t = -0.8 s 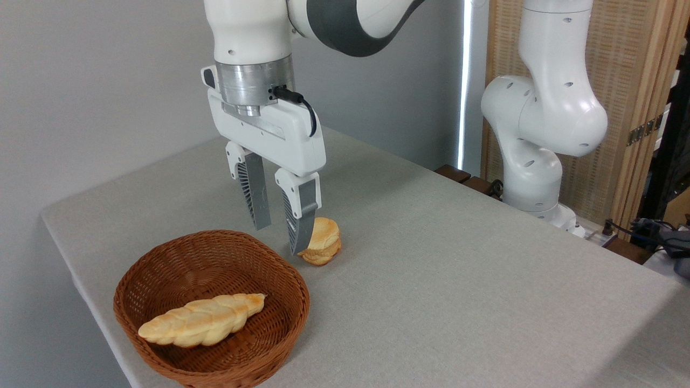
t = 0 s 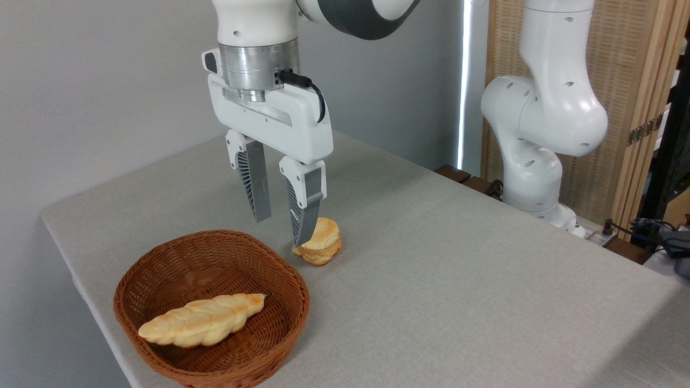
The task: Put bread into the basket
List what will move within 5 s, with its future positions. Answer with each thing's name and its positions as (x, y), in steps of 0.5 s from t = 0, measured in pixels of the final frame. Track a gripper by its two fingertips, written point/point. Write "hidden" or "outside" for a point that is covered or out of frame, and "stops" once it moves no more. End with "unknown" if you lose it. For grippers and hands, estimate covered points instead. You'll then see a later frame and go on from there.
round golden bread roll: (318, 241) (318, 241) (318, 241) (318, 241) (318, 241) (318, 241) (318, 241) (318, 241) (317, 241) (306, 231) (282, 212)
white gripper with grey fingers: (263, 219)/(302, 245) (280, 219)/(318, 245) (310, 230)/(334, 258) (317, 228)/(329, 255) (320, 225)/(326, 250) (322, 222)/(325, 246) (325, 225)/(325, 249) (326, 228)/(326, 254) (326, 232)/(325, 253) (314, 223)/(313, 240) (288, 202)/(291, 218)

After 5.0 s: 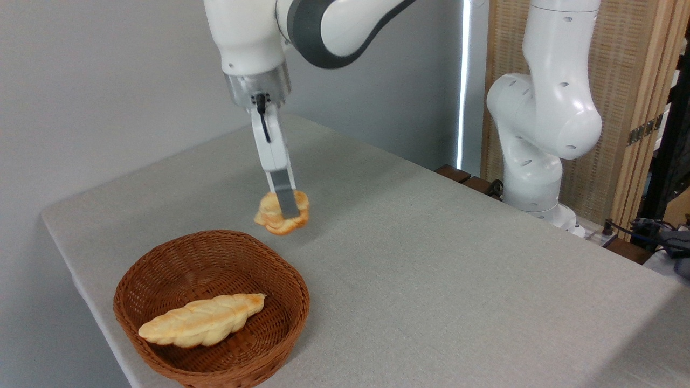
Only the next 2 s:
round golden bread roll: (282, 212) (225, 207) (203, 241) (206, 249) (209, 257)
white gripper with grey fingers: (288, 202)/(291, 218) (231, 197)/(239, 213) (208, 232)/(219, 249) (207, 232)/(223, 255) (206, 232)/(227, 262)

